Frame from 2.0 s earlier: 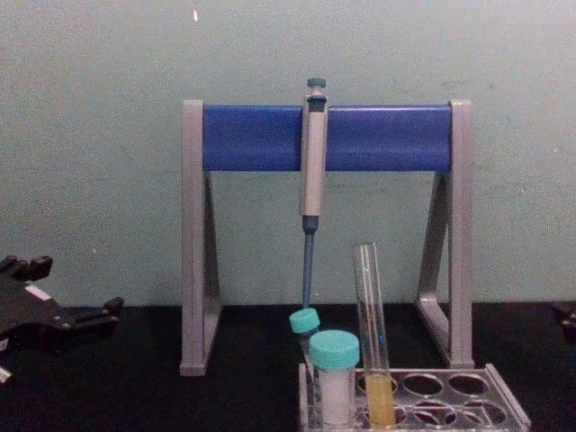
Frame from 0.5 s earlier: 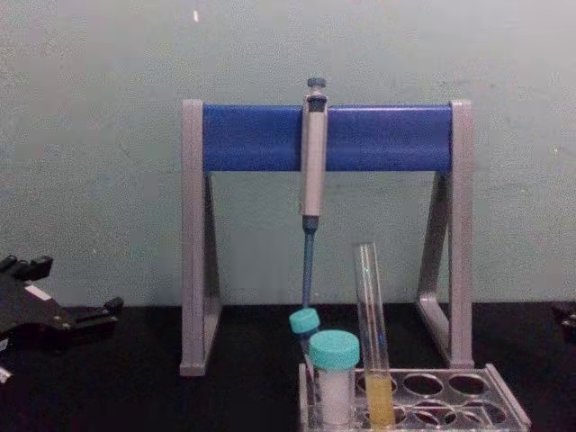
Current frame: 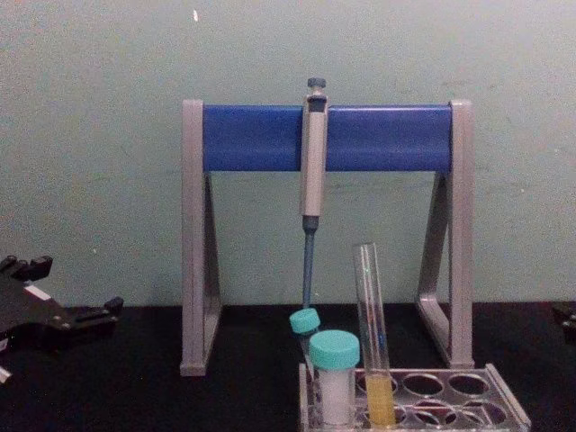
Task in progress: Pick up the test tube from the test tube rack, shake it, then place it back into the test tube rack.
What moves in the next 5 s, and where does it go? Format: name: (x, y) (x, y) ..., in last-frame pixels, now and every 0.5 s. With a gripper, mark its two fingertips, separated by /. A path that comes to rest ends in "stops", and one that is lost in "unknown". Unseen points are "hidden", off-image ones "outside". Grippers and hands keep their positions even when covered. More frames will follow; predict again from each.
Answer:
glass test tube with yellow liquid: (373, 342) (373, 342) (373, 342) (373, 342) (373, 342) (373, 342) (373, 342) (376, 342) (386, 339) (389, 336) (392, 331)
robot's right gripper: (560, 310)/outside (542, 330)/outside (459, 339)/(523, 306) (376, 323)/(438, 293) (336, 307)/(396, 279) (326, 314)/(386, 285) (328, 312)/(384, 285) (341, 305)/(373, 290) (352, 300)/(367, 294) (355, 287)/(369, 279) (360, 283)/(376, 275)

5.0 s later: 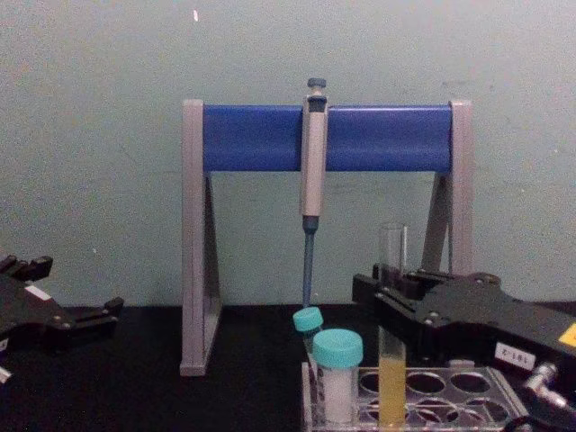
glass test tube with yellow liquid: (392, 331) (399, 290) (407, 234) (427, 231) (460, 242) (420, 243) (429, 232) (464, 237) (446, 230) (428, 223) (423, 218)
robot's right gripper: (360, 283)/(376, 275) (368, 227)/(384, 220) (379, 171)/(395, 165) (397, 174)/(412, 168) (438, 189)/(454, 182) (386, 179)/(401, 174) (401, 170)/(416, 166) (444, 188)/(460, 182) (406, 195)/(420, 190) (390, 164)/(406, 159) (402, 160)/(417, 156)

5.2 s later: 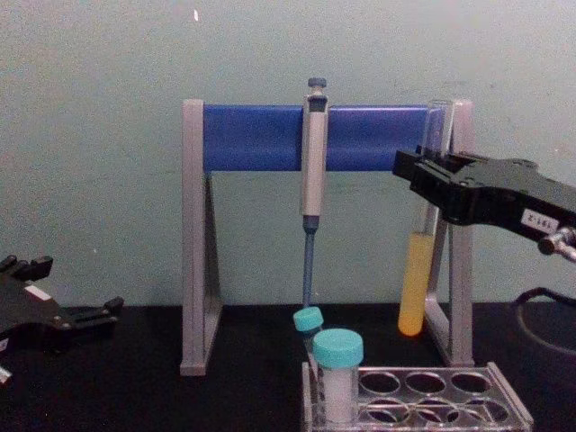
glass test tube with yellow liquid: (425, 217) (445, 217) (455, 246) (409, 219) (424, 207) (429, 209) (433, 214) (430, 236) (417, 268) (408, 289) (399, 309)
robot's right gripper: (402, 159)/(418, 155) (420, 159)/(435, 154) (419, 182)/(434, 175) (378, 151)/(393, 147) (401, 150)/(417, 146) (405, 152)/(421, 147) (410, 151)/(425, 146) (407, 168)/(421, 164) (390, 200)/(404, 194) (378, 223)/(391, 216) (369, 252)/(383, 244)

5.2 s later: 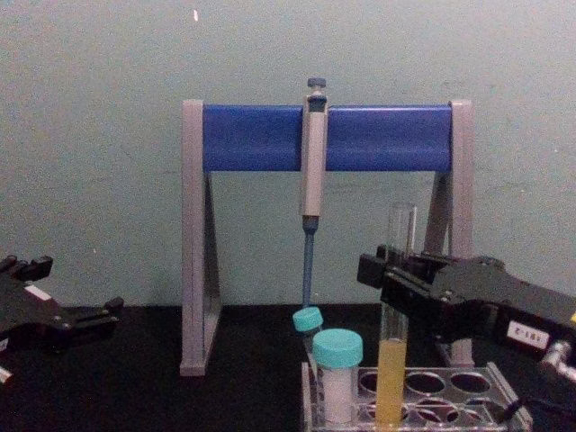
glass test tube with yellow liquid: (395, 318) (394, 328) (393, 337) (392, 341) (392, 341) (381, 341) stops
robot's right gripper: (365, 264)/(379, 256) (364, 281)/(377, 274) (364, 295)/(377, 287) (362, 302)/(376, 295) (362, 304)/(375, 296) (348, 311)/(383, 292) (338, 317)/(394, 286) (340, 298)/(397, 268) (411, 177)/(473, 160) (516, 231)/outside (527, 332)/outside

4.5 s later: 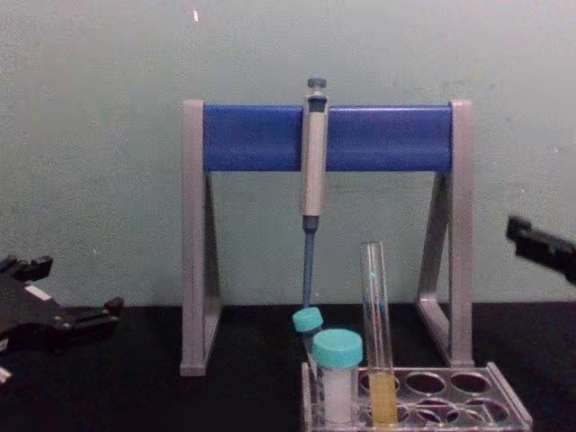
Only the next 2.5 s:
robot's right gripper: (516, 231)/outside (527, 332)/outside (518, 369)/outside (512, 377)/outside stops

